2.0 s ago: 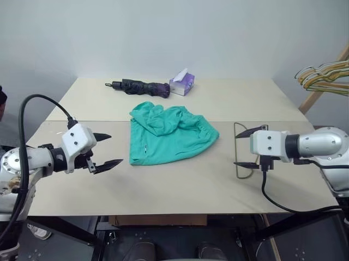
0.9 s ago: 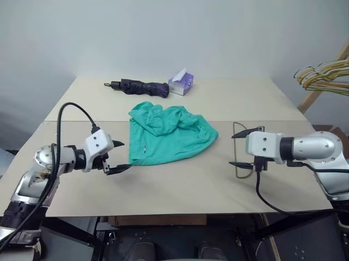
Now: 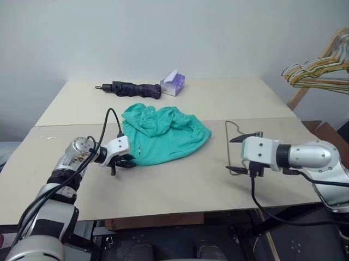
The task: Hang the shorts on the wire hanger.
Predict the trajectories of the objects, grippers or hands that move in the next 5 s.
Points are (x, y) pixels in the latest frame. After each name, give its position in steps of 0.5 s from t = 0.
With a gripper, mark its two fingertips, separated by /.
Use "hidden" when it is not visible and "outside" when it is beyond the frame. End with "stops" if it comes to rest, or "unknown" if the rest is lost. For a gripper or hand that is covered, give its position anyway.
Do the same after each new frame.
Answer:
turquoise shorts: (161, 135) (155, 139) (148, 144) (147, 144) (147, 155) (146, 99) (161, 101) (159, 140) (154, 155) (151, 158) (149, 162)
green wire hanger: (241, 147) (239, 147) (238, 146) (238, 146) (237, 146) (245, 149) (233, 144) (236, 146) (238, 146) stops
left gripper: (135, 158)/(137, 165) (123, 161)/(125, 164) (109, 163)/(111, 166) (106, 163)/(108, 166) (101, 173)/(102, 176) (107, 56)/(107, 59) (109, 101)/(109, 104) (99, 171)/(99, 174) (104, 181)/(105, 189) (123, 160)/(127, 177) (142, 139)/(148, 164)
right gripper: (229, 141)/(225, 166) (214, 140)/(212, 160) (195, 140)/(197, 154) (192, 148)/(193, 151) (200, 171)/(201, 174) (191, 76)/(192, 79) (210, 94)/(211, 97) (202, 157)/(203, 160) (205, 168)/(204, 171) (219, 159)/(213, 163) (232, 150)/(223, 155)

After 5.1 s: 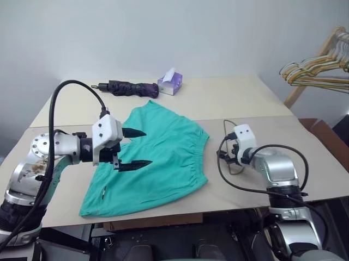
green wire hanger: (239, 146) (234, 140) (232, 133) (208, 103) (168, 88) (167, 90) (166, 91) (159, 81) (154, 74) (156, 75) (156, 76)
left gripper: (146, 135)/(153, 162) (153, 131)/(161, 154) (159, 124)/(170, 141) (162, 109)/(171, 113) (161, 91)/(163, 92) (157, 93)/(159, 95) (157, 92)/(159, 94) (145, 85)/(147, 87) (136, 80)/(138, 83) stops
right gripper: (235, 148)/(225, 154) (229, 146)/(223, 150) (227, 142)/(223, 145) (212, 128)/(211, 130) (187, 124)/(186, 126) (188, 123)/(185, 128) (197, 114)/(180, 138) (192, 128)/(185, 146) (187, 139)/(187, 152) (183, 141)/(182, 150) (181, 144)/(181, 146)

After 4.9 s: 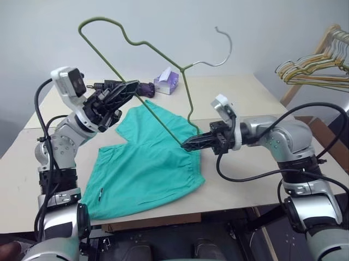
turquoise shorts: (145, 164) (145, 164) (145, 164) (143, 164) (146, 164) (145, 164) (147, 162) (150, 160) (143, 165) (140, 167) (138, 169)
green wire hanger: (156, 76) (187, 102) (227, 134) (242, 169) (231, 164) (223, 156) (214, 144) (201, 136) (180, 139) (170, 141) (167, 142)
left gripper: (138, 81)/(139, 83) (134, 112)/(139, 121) (130, 152)/(139, 169) (138, 164)/(143, 186) (138, 164)/(144, 187) (139, 164)/(145, 187) (140, 164)/(146, 185) (137, 145)/(143, 167) (125, 94)/(131, 119) (139, 112)/(136, 134) (141, 128)/(140, 140)
right gripper: (182, 144)/(181, 146) (205, 157)/(205, 160) (236, 173)/(236, 176) (251, 203)/(251, 206) (241, 201)/(241, 203) (233, 190)/(233, 192) (225, 177)/(226, 180) (216, 172)/(216, 174) (207, 164)/(206, 167) (200, 161)/(200, 163) (198, 161)/(198, 163)

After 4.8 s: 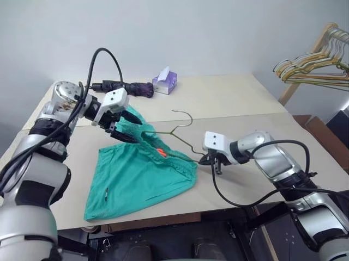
turquoise shorts: (138, 169) (138, 169) (137, 167) (135, 166) (133, 165) (133, 165) (149, 164) (158, 163) (164, 161) (169, 158) (170, 156)
green wire hanger: (167, 142) (166, 141) (165, 138) (163, 129) (160, 119) (161, 118) (164, 115) (162, 120) (161, 122) (164, 119) (164, 120)
left gripper: (142, 123)/(140, 142) (138, 134)/(140, 138) (136, 133)/(137, 136) (133, 126)/(135, 130) (131, 119)/(133, 123) (132, 118)/(134, 123) (132, 117)/(135, 121) (128, 121)/(130, 125) (127, 121)/(129, 126) (135, 117)/(137, 122) (135, 117)/(136, 122)
right gripper: (198, 162)/(198, 164) (198, 160)/(198, 163) (195, 147)/(193, 159) (194, 153)/(187, 163) (194, 159)/(181, 168) (184, 161)/(179, 164) (197, 152)/(195, 154) (206, 143)/(205, 146) (211, 134)/(211, 137) (208, 122)/(207, 125) (199, 121)/(199, 124)

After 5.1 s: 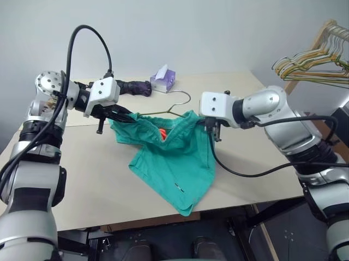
turquoise shorts: (171, 156) (171, 156) (171, 156) (171, 154) (173, 153) (181, 150) (218, 144) (277, 138) (306, 137) (311, 139) (313, 141)
green wire hanger: (164, 120) (164, 120) (164, 119) (165, 115) (169, 111) (191, 106) (250, 105) (320, 105) hidden hidden hidden
left gripper: (135, 117)/(136, 122) (134, 118)/(136, 122) (135, 117)/(136, 121) (134, 111)/(136, 117) (132, 104)/(136, 113) (125, 77)/(133, 99) (136, 80)/(145, 106) (148, 89)/(158, 115) (150, 85)/(161, 113) (150, 78)/(160, 109) (151, 77)/(160, 107)
right gripper: (197, 121)/(197, 123) (202, 120)/(200, 134) (198, 114)/(195, 128) (200, 117)/(192, 132) (199, 127)/(196, 130) (213, 129)/(211, 132) (251, 127)/(249, 130) (307, 124)/(306, 126) (335, 120)/(334, 122) outside outside

